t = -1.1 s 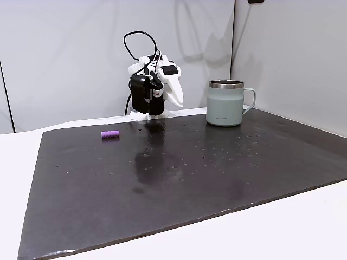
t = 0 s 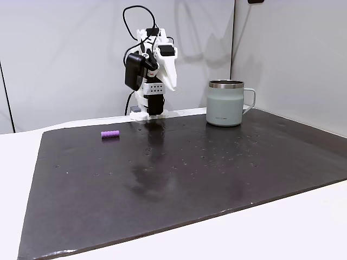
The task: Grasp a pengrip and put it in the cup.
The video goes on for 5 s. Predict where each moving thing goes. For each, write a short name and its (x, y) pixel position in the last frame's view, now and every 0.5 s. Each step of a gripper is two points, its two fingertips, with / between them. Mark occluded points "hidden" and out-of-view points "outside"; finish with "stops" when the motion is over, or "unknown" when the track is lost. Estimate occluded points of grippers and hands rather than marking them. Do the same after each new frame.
purple pen grip: (110, 134) (110, 134) (110, 134) (110, 134) (110, 134) (110, 134) (110, 134) (111, 134) (113, 124) (118, 89) (122, 55)
white robot gripper: (175, 91)/(172, 90) (150, 64)/(149, 65) (127, 76)/(124, 78) (114, 94)/(114, 93) (111, 110)/(112, 108) (110, 127)/(112, 123) (110, 139)/(112, 134) (111, 140)/(112, 135) (115, 127)/(116, 124) (119, 91)/(120, 90) (123, 56)/(123, 56)

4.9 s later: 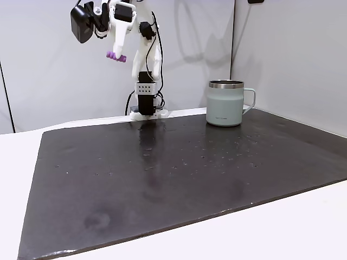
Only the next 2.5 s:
purple pen grip: (116, 57) (154, 51) (194, 54) (215, 59) hidden hidden
white robot gripper: (117, 58)/(118, 58) (156, 52)/(154, 53) (197, 54)/(192, 55) (219, 60)/(213, 62) (235, 58)/(221, 64) (247, 50)/(222, 64)

